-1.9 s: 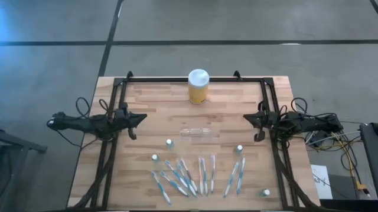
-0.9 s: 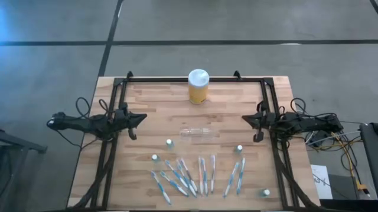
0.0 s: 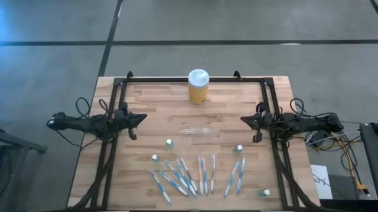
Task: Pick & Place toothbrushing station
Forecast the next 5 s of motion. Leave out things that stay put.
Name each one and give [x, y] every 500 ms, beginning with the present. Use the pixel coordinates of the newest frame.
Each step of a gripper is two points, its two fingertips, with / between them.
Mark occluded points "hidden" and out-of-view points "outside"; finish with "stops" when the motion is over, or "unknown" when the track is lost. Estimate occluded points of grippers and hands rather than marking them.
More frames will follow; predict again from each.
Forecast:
robot's left gripper: [146, 116]/[147, 116] [148, 127]/[148, 127] [148, 127]/[148, 127] [147, 123]/[147, 123] [154, 119]/[154, 119] [169, 131]/[169, 131] [168, 138]/[170, 145] [169, 136]/[171, 145] stops

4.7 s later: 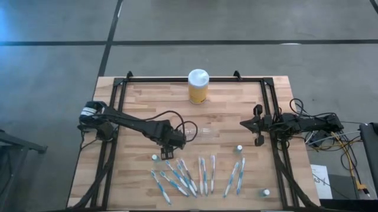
small teal bottle with white cap: hidden hidden hidden hidden hidden [170, 141] [163, 136] [160, 135] [161, 133] [181, 130] [193, 128]
robot's left gripper: [170, 137]/[171, 147] [172, 138]/[173, 146] [172, 139]/[172, 145] [172, 139]/[172, 145] [171, 140]/[172, 144] [170, 137]/[170, 141] [155, 131]/[155, 135] [151, 134]/[151, 137] [151, 127]/[151, 130] [179, 120]/[179, 125] [193, 123]/[193, 126]

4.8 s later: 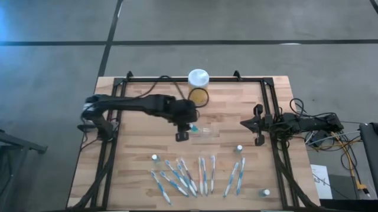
robot's left gripper: [190, 122]/[191, 126] [193, 122]/[193, 126] [194, 125]/[194, 128] [194, 125]/[194, 129] [195, 123]/[195, 132] [197, 126]/[197, 134] [196, 121]/[196, 130] [198, 128]/[198, 137] [204, 129]/[203, 138] [203, 129]/[202, 138] [203, 132]/[199, 139]

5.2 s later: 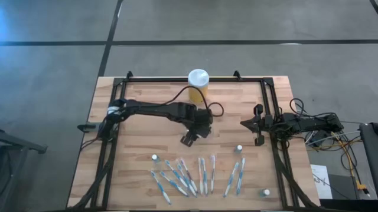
small teal bottle with white cap: hidden [199, 134] [198, 134] [198, 134] hidden hidden hidden hidden hidden hidden [194, 126]
robot's left gripper: [203, 129]/[199, 136] [203, 131]/[199, 137] [203, 130]/[199, 136] [202, 131]/[199, 136] [201, 131]/[199, 134] [200, 129]/[199, 131] [202, 126]/[201, 129] [196, 122]/[194, 126] [195, 122]/[193, 125] [195, 111]/[195, 113] [178, 113]/[178, 113]

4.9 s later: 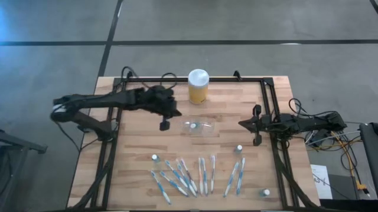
robot's left gripper: [181, 112]/[181, 113] [173, 117]/[173, 117] [173, 118]/[173, 118] [172, 118]/[172, 119] [173, 118]/[173, 119] [176, 120]/[176, 121] [186, 124]/[186, 124] [191, 130]/[191, 130] [195, 131]/[195, 131] [196, 129]/[196, 129] [199, 126]/[199, 126]
robot's right gripper: [238, 123]/[238, 123] [225, 123]/[225, 123] [212, 133]/[212, 128] [208, 133]/[209, 126] [209, 133]/[209, 126] [208, 130]/[208, 128] [208, 130]/[208, 130] [208, 133]/[208, 133] [209, 134]/[209, 133] [208, 136]/[208, 136] [208, 138]/[207, 138]

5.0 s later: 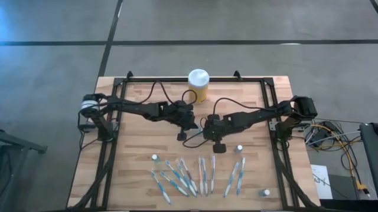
robot's left gripper: [199, 126]/[199, 126] [201, 126]/[201, 126] [201, 126]/[201, 127] [201, 126]/[201, 127] [203, 125]/[202, 126] [199, 121]/[198, 122] [186, 119]/[186, 120] [184, 124]/[184, 125] [173, 122]/[173, 122] [155, 125]/[155, 125] [153, 123]/[153, 123]
robot's right gripper: [208, 138]/[207, 138] [208, 139]/[208, 139] [207, 139]/[207, 139] [207, 139]/[207, 139] [207, 139]/[207, 139] [207, 139]/[207, 139] [207, 140]/[207, 139] [206, 141]/[205, 136] [208, 138]/[207, 133] [210, 146]/[210, 145] [209, 145]/[209, 145]

